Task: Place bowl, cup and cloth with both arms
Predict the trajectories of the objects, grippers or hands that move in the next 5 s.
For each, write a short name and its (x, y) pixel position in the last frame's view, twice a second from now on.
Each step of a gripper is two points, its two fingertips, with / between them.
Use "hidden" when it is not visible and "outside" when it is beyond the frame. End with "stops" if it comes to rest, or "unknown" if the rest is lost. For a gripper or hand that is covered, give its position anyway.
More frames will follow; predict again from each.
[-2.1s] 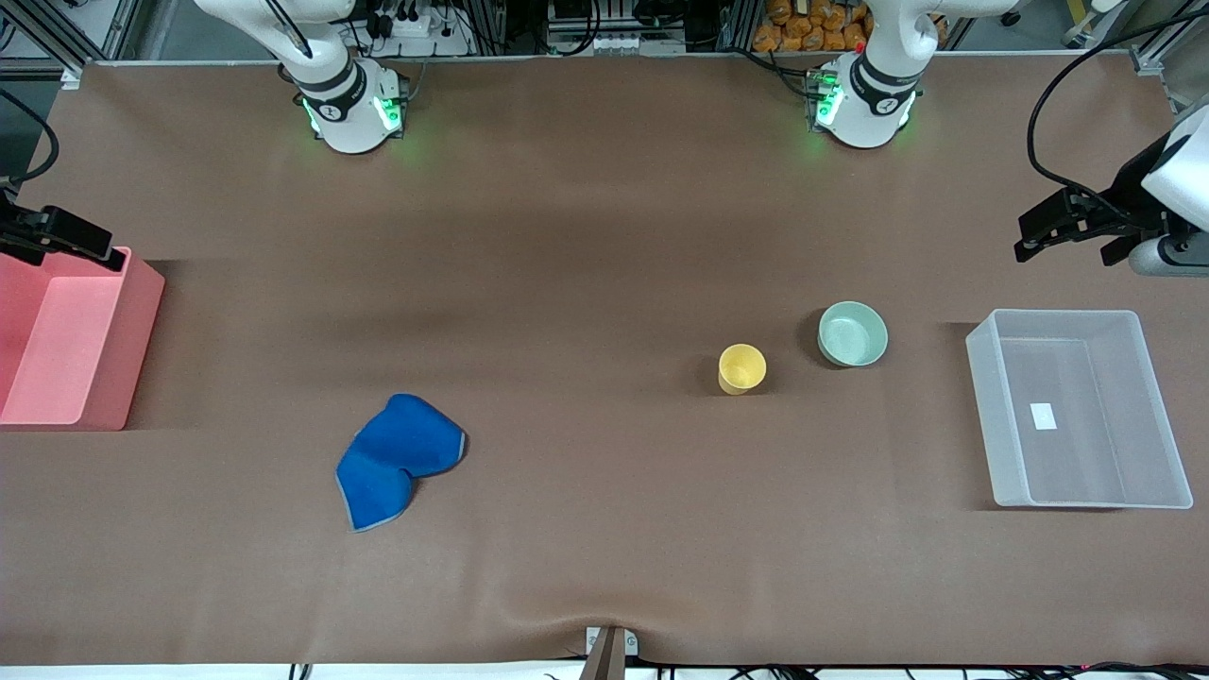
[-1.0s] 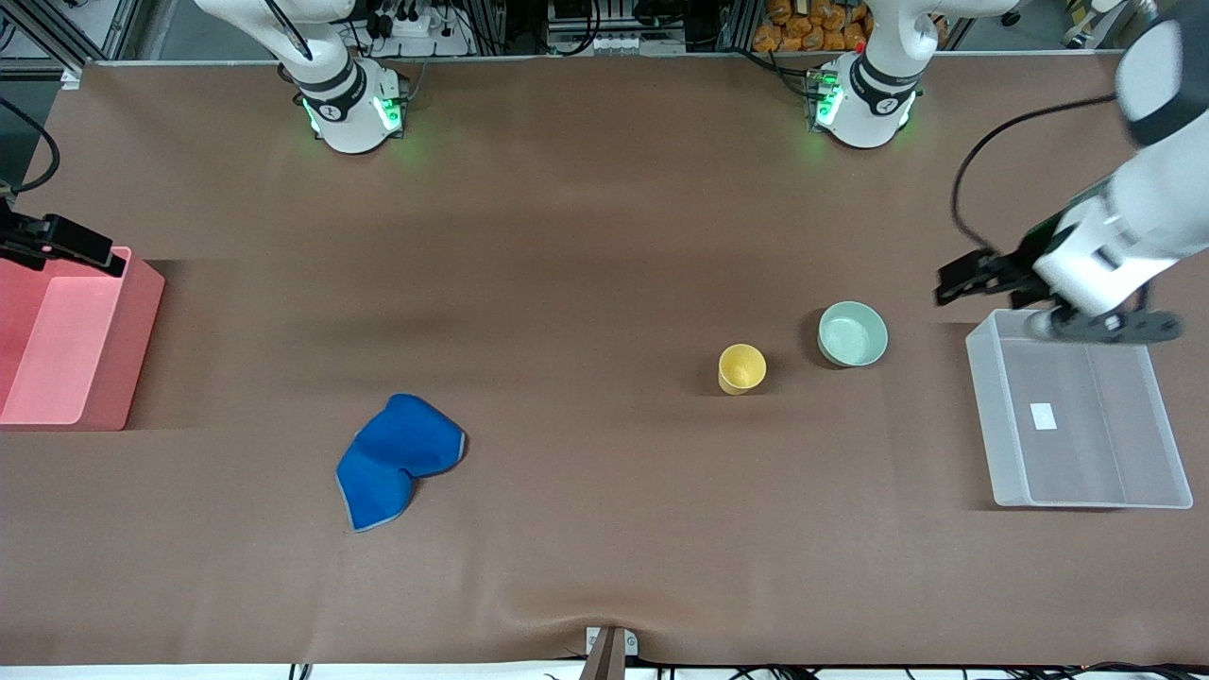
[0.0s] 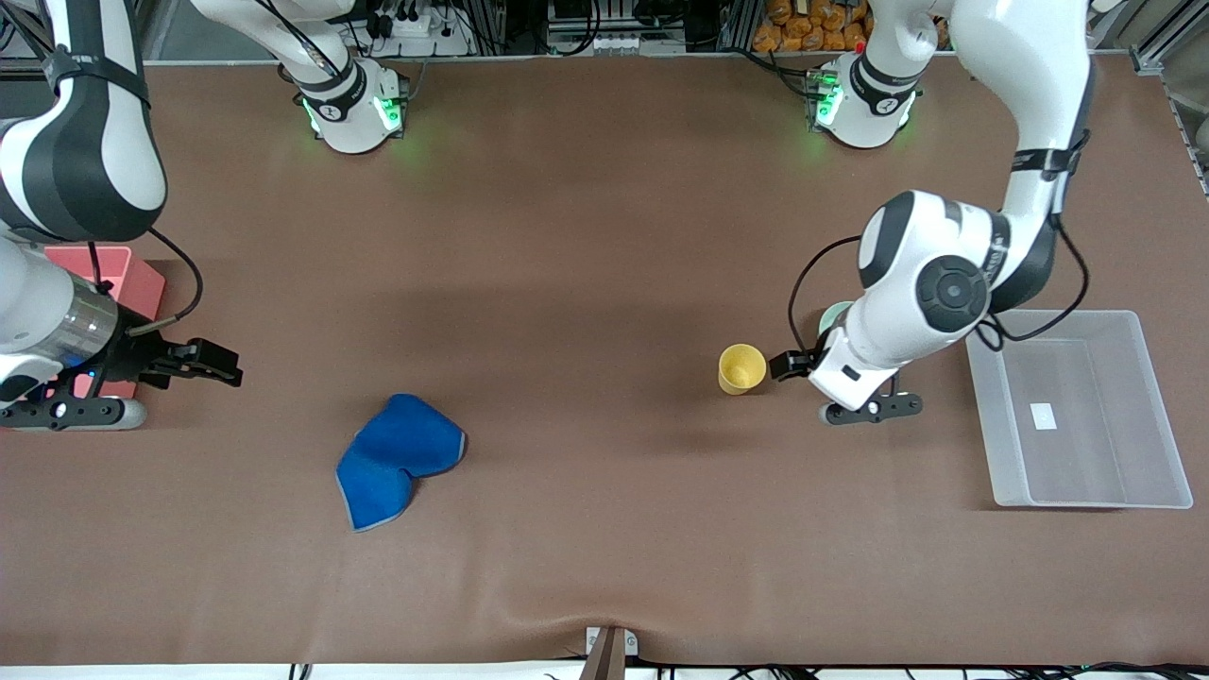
yellow cup: (742, 368) (742, 368) (742, 368) (776, 368) (847, 368) (928, 368) (1038, 367) (1070, 405) (1062, 435) (1056, 449) (1054, 453)
robot's left gripper: (782, 374)/(836, 367) (747, 364)/(798, 359) (753, 361)/(775, 359) (759, 368)/(760, 368) (828, 375)/(829, 375) (956, 365)/(957, 365) (1081, 357)/(1083, 358) (1099, 413)/(1100, 413) (1084, 444)/(1086, 444) (1072, 454)/(1077, 455) (1069, 455)/(1110, 464)
robot's right gripper: (171, 381)/(237, 378) (197, 411)/(263, 406) (206, 412)/(272, 405) (232, 410)/(297, 401) (278, 432)/(340, 415) (273, 442)/(323, 407) (324, 444)/(368, 408) (352, 447)/(394, 412) (380, 458)/(421, 423) (368, 469)/(407, 431) (365, 477)/(399, 444)

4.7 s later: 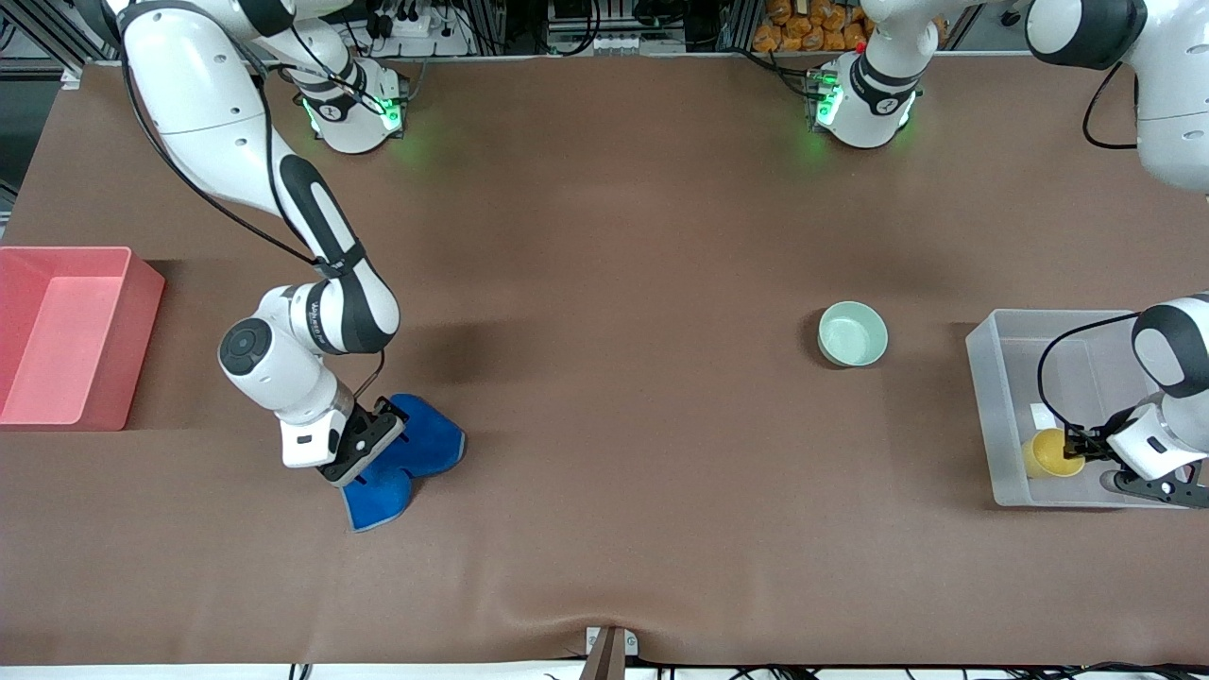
pale green bowl: (852, 334) (852, 334) (852, 334) (852, 334) (852, 334) (852, 334) (852, 334) (865, 348) (938, 356) (1037, 342) (1071, 352)
blue cloth: (397, 459) (389, 458) (380, 458) (372, 457) (237, 454) (110, 414) (3, 343) (4, 312) (11, 317) (22, 326) (44, 338)
robot's left gripper: (1068, 454)/(1082, 456) (1074, 449)/(1118, 460) (1078, 422)/(1129, 431) (961, 397)/(1012, 399) (890, 372)/(938, 372) (862, 339)/(906, 339) (859, 335)/(894, 334) (892, 346)/(894, 346) (966, 357)/(968, 356) (1097, 327)/(1099, 327) (1102, 355)/(1104, 354)
robot's right gripper: (363, 479)/(402, 440) (373, 473)/(395, 450) (385, 464)/(386, 463) (347, 450)/(348, 449) (221, 443)/(222, 443) (51, 412)/(52, 411) outside outside outside outside (15, 328)/(16, 327)

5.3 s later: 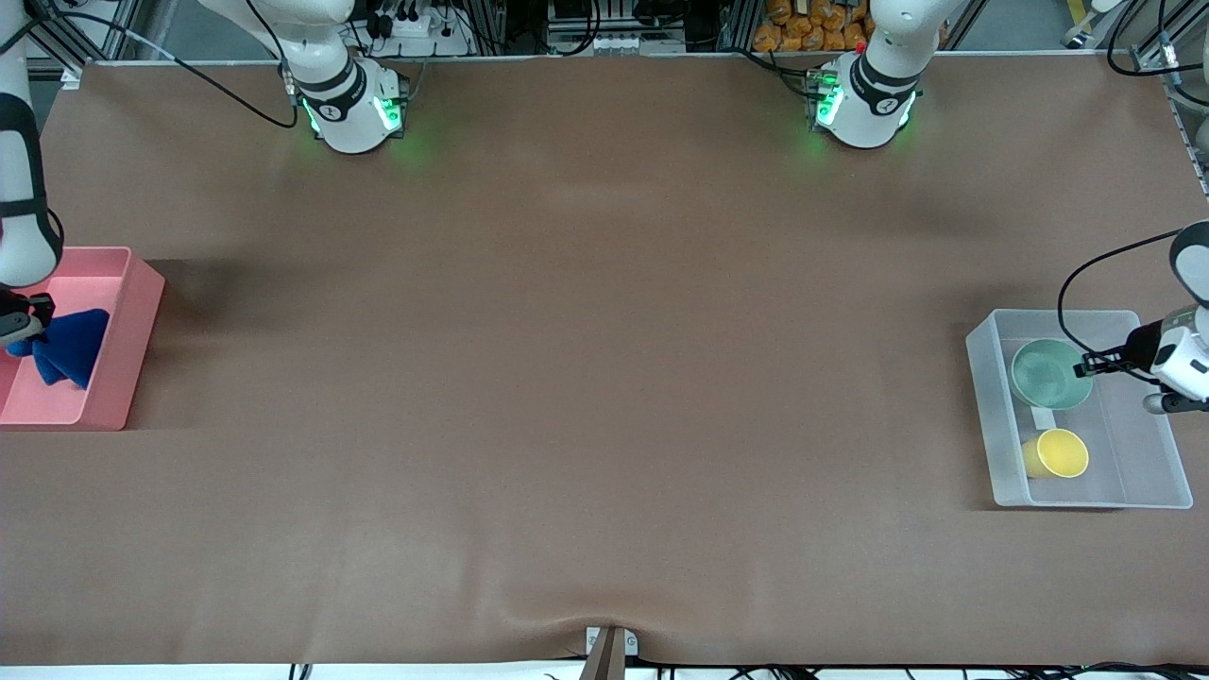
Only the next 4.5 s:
robot's left gripper: (1081, 371)/(1082, 371) (1066, 377)/(1072, 377) (1065, 383)/(1106, 383) (1087, 378)/(1139, 380) (1033, 368)/(1102, 365) (968, 345)/(1036, 336) (992, 271)/(1067, 268) (1016, 247)/(1093, 245) (1023, 279)/(1100, 278) (1026, 279)/(1104, 278)
robot's right gripper: (40, 339)/(42, 338) (61, 345)/(62, 345) (43, 355)/(85, 339) (16, 352)/(75, 327) outside/(62, 309) (44, 300)/(111, 295) (51, 260)/(120, 266) (20, 222)/(93, 229) stops

